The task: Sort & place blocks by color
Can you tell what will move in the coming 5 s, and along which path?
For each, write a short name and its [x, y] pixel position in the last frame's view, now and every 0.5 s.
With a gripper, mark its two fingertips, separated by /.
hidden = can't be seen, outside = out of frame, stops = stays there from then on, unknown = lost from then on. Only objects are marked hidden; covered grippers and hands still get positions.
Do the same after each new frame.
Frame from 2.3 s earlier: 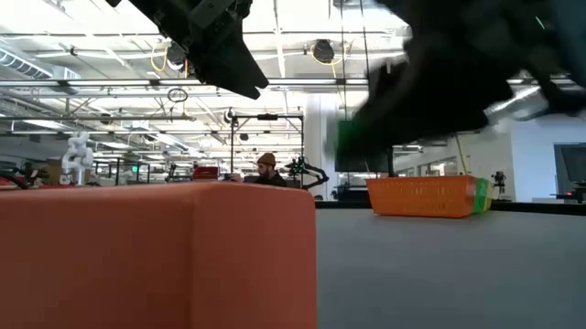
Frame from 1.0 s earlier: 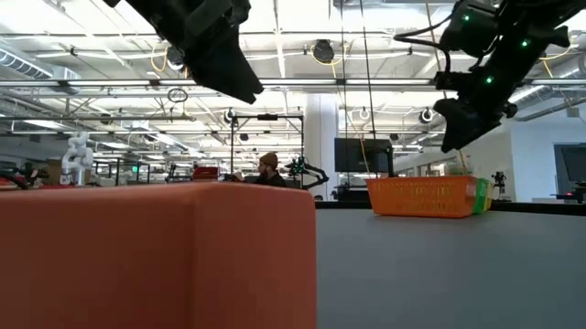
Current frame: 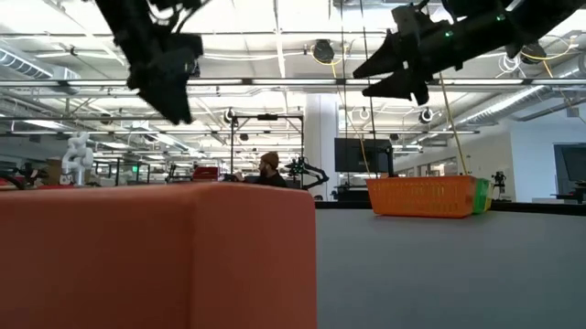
robot's left gripper: [179, 126]/[190, 126] [142, 180]/[159, 178] [141, 207]/[159, 209] [148, 211]/[165, 214] [162, 198]/[165, 198] [114, 178]/[116, 181] [98, 149]/[101, 155] [62, 180]/[62, 192] [59, 193]/[61, 205] [50, 208]/[57, 218] [60, 211]/[65, 217]
robot's right gripper: [355, 75]/[364, 92] [351, 64]/[359, 82] [351, 63]/[359, 83] [352, 68]/[361, 88] [347, 75]/[357, 93] [348, 75]/[357, 94] [346, 69]/[355, 88] [344, 60]/[353, 79] stops

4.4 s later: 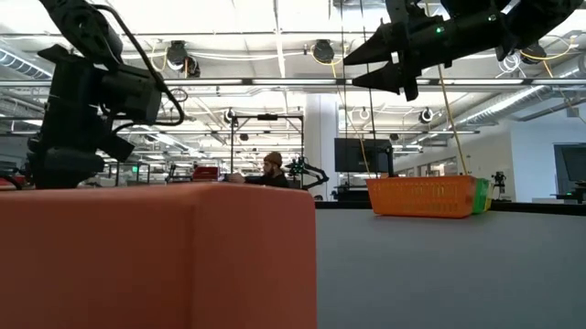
robot's left gripper: [48, 207]/[56, 218] [57, 211]/[63, 217] [76, 214]/[78, 216] [109, 198]/[116, 200] [116, 192]/[121, 197] [138, 189]/[140, 193] [134, 198]/[127, 206] [136, 197]/[123, 205] [132, 212]/[120, 219] [134, 212]/[125, 219] [138, 213]/[131, 217]

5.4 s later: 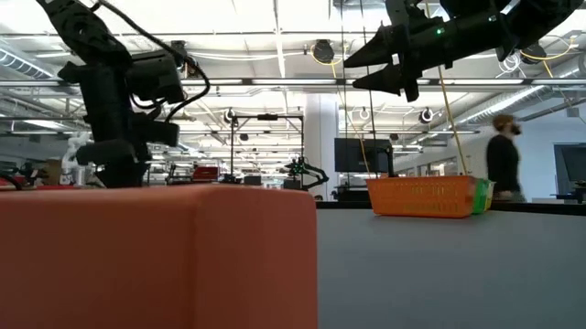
dark green block: hidden [263, 81] [283, 27] [288, 59] [299, 52] [309, 44] [314, 41] [315, 41] [317, 44] hidden hidden
robot's left gripper: [141, 212]/[139, 214] [273, 81]/[273, 76] [290, 27]/[289, 19] [296, 60]/[297, 51] [309, 49]/[311, 37] [321, 39]/[322, 25] [331, 33]/[331, 19] [330, 41]/[331, 26] [317, 49]/[319, 25] [266, 87]/[267, 72] [252, 96]/[253, 90]
robot's right gripper: [345, 65]/[354, 84] [342, 66]/[348, 85] [319, 9]/[319, 34] [305, 36]/[308, 36] [307, 25]/[315, 17] [305, 34]/[314, 27] [304, 37]/[310, 29] [305, 41]/[308, 37] [305, 46]/[309, 40] [360, 100]/[372, 91] [413, 134]/[428, 128]

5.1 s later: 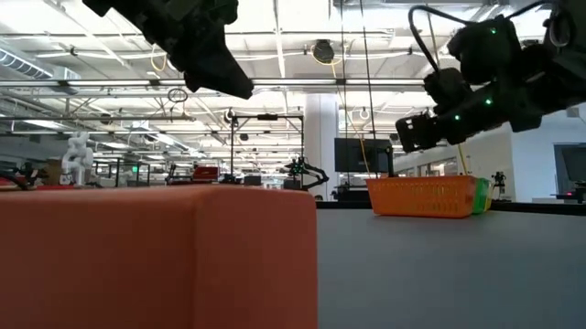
robot's left gripper: [251, 95]/[253, 90] [248, 99]/[249, 94] [231, 138]/[232, 137] [233, 144]/[238, 143] [239, 138]/[243, 136] [229, 147]/[232, 144] [206, 162]/[210, 161] [210, 160]/[214, 158] [210, 160]/[214, 157] [210, 156]/[214, 154] [210, 155]/[215, 152]
robot's right gripper: [413, 139]/[429, 135] [415, 145]/[435, 141] [389, 125]/[409, 129] [335, 119]/[351, 122] [313, 135]/[327, 141] [270, 173]/[286, 174] [263, 195]/[280, 196] [255, 205]/[273, 204] [264, 212]/[274, 212] [265, 205]/[272, 204] [293, 157]/[299, 155]

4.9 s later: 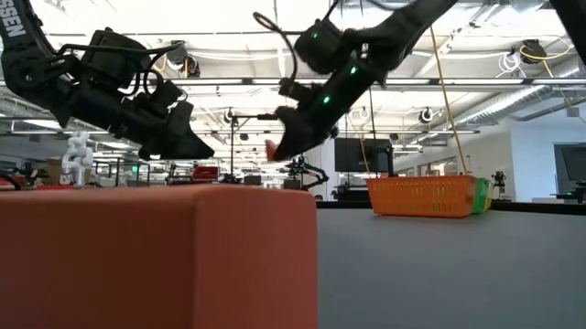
red triangular block: [276, 153] [360, 145] [409, 161] hidden hidden hidden hidden hidden hidden hidden hidden
robot's left gripper: [210, 154]/[215, 152] [210, 159]/[214, 156] [209, 168]/[213, 163] [216, 172]/[220, 168] [239, 144]/[241, 141] [241, 137]/[243, 132] [236, 127]/[236, 121] [232, 116]/[231, 108] [228, 115]/[227, 108] [217, 131]/[215, 125] [219, 127]/[217, 121]
robot's right gripper: [279, 159]/[285, 159] [365, 136]/[371, 136] [415, 169]/[423, 170] [410, 170]/[429, 171] [447, 124]/[449, 159] outside/[508, 77] outside outside outside outside outside

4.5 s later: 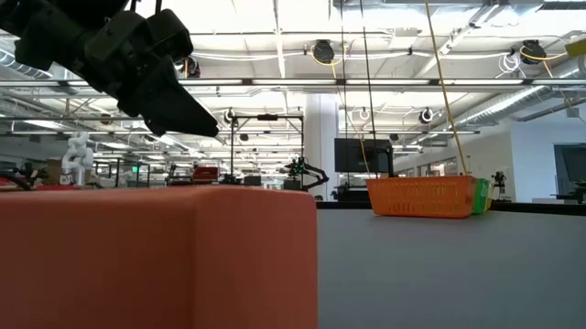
red cylinder block: hidden hidden hidden hidden [394, 120] [403, 145] hidden hidden hidden hidden hidden
robot's left gripper: [217, 131]/[215, 125] [219, 127]/[217, 121] [219, 127]/[217, 121] [219, 127]/[218, 121] [219, 127]/[217, 121] [210, 146]/[210, 141] [206, 154]/[208, 149] [204, 153]/[206, 147] [204, 143]/[204, 136] [197, 173]/[197, 169] [206, 180]/[206, 176]
robot's right gripper: outside outside outside outside [440, 108]/[443, 126] [420, 156]/[424, 158] [425, 176]/[432, 178] [389, 84]/[386, 101] [362, 80]/[365, 91] [375, 14]/[368, 35] outside

